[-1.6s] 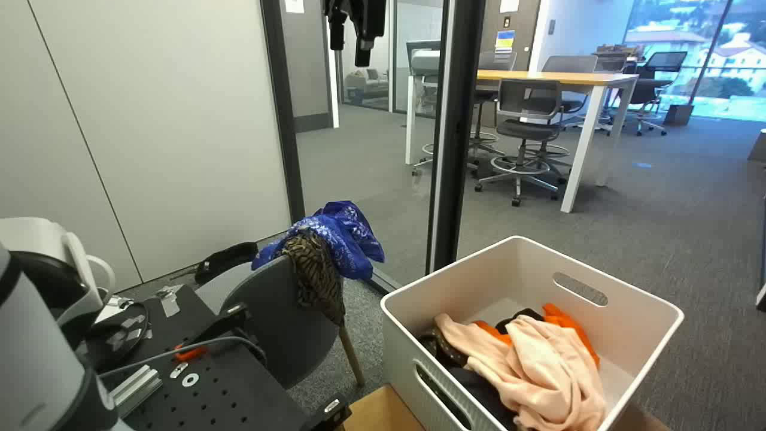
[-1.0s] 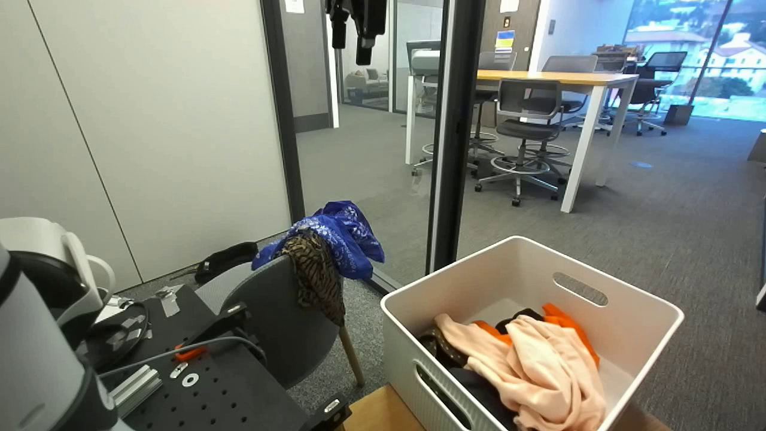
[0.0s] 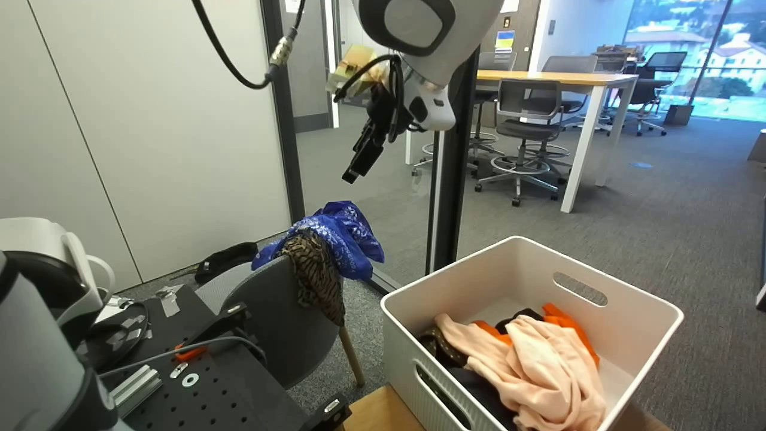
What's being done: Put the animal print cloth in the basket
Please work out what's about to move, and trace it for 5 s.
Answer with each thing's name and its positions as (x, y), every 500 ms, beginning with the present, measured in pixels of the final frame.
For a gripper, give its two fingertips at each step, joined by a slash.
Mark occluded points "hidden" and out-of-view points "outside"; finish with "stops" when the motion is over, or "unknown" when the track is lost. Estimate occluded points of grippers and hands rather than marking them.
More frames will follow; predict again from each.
gripper: (348, 181)/(356, 155) (332, 204)/(351, 180) (309, 228)/(332, 205) (293, 243)/(319, 224) (283, 249)/(314, 237) (286, 265)/(320, 254) (289, 265)/(324, 255) (289, 263)/(322, 253) (298, 264)/(314, 259) (304, 263)/(310, 262) (318, 256)/(324, 254)

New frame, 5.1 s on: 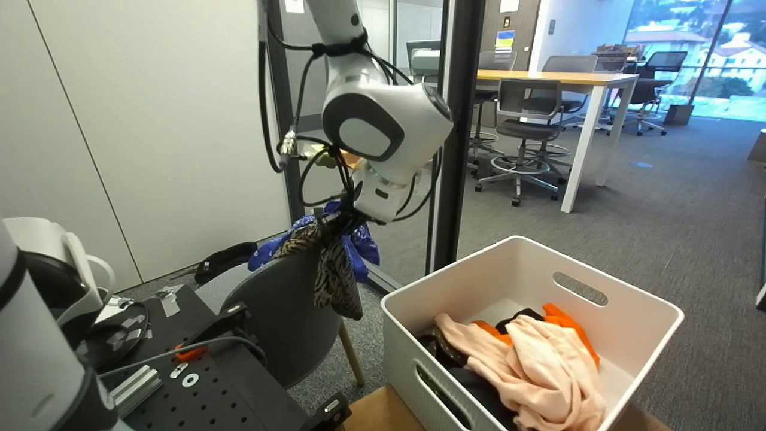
animal print cloth: (328, 263) (345, 238) (405, 203) (438, 217) (449, 263) (452, 295) (445, 310) (438, 325) stops
gripper: (323, 247)/(328, 245) (350, 212)/(355, 210) (414, 153)/(419, 152) (453, 142)/(459, 142) (480, 208)/(486, 207) (453, 265)/(459, 264) (432, 293)/(437, 292) (423, 296)/(438, 292) (426, 276)/(453, 265) (395, 191)/(411, 185) (336, 89)/(342, 100)

